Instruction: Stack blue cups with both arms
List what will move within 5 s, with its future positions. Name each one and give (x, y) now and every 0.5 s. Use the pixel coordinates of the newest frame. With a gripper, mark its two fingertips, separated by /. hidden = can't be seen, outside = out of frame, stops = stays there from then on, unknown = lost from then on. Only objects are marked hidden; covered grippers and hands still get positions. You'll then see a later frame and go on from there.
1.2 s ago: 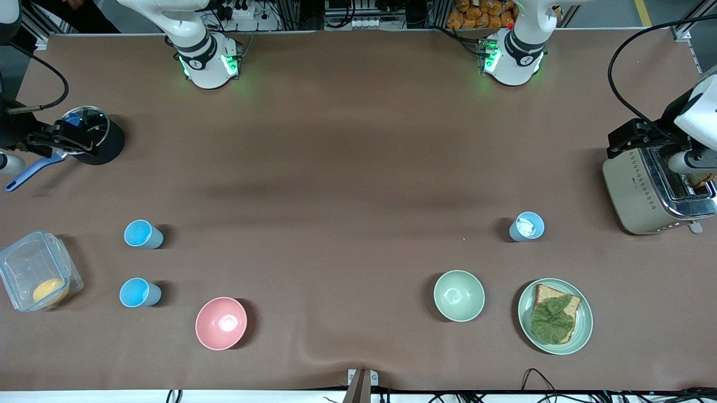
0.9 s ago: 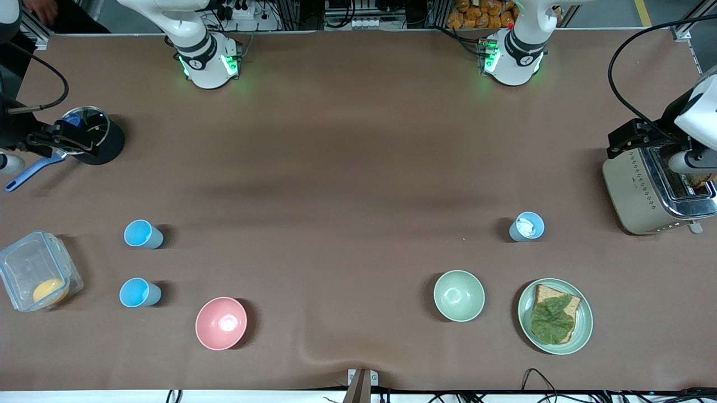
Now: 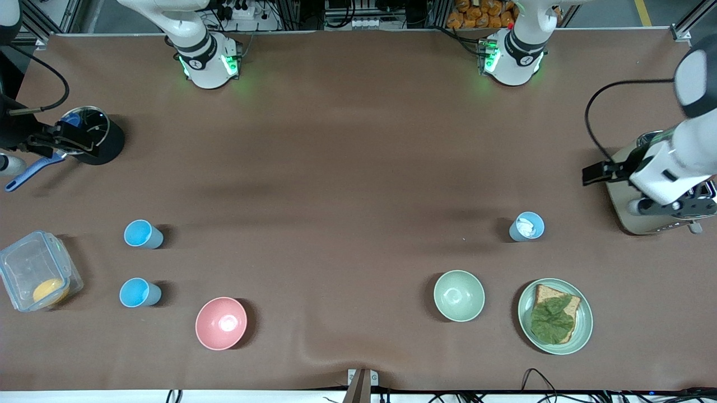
blue cup: (143, 234) (143, 234) (143, 234) (143, 234) (143, 234) (143, 234) (146, 230) (151, 225) (166, 217) (223, 200) (279, 187)
pale blue cup with white contents: (527, 227) (527, 227) (527, 227) (527, 227) (522, 227) (515, 227) (461, 224) (403, 208) (356, 192) stops
robot's left gripper: (586, 182)/(628, 181) (565, 197)/(602, 195) (546, 216)/(579, 215) (533, 227)/(564, 226) (533, 226)/(547, 226) (529, 228)/(530, 228) (474, 226)/(475, 226) (398, 199)/(399, 199) (364, 188)/(365, 188) (360, 190)/(367, 187) (361, 200)/(389, 189)
robot's right gripper: (54, 154)/(96, 153) (56, 168)/(96, 169) (98, 206)/(133, 207) (119, 226)/(150, 227) (107, 228)/(137, 227) (113, 230)/(139, 226) (130, 229)/(136, 228) (135, 227)/(135, 227) (146, 220)/(147, 220) (214, 196)/(215, 196) (262, 186)/(264, 186)

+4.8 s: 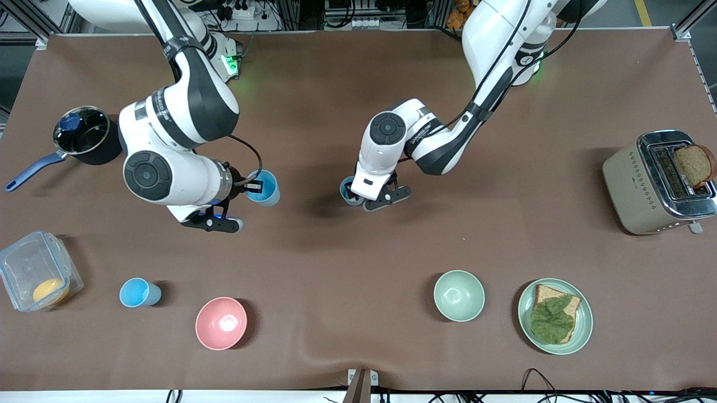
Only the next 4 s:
blue cup: (262, 188) (304, 184) (350, 182) stops
robot's left gripper: (357, 197)/(376, 190) (392, 205)/(422, 189) (473, 214)/(508, 199) (535, 204)/(577, 193) (567, 190)/(612, 184) (594, 182)/(640, 178) (610, 170)/(658, 168) (608, 156)/(656, 154) (602, 149)/(649, 149)
robot's right gripper: (250, 185)/(251, 185) (293, 180)/(294, 180) (338, 176)/(339, 176) (340, 174)/(341, 174) (307, 181)/(328, 188) (203, 196)/(236, 198) (116, 192)/(151, 190) (91, 149)/(131, 149) (80, 153)/(122, 153)

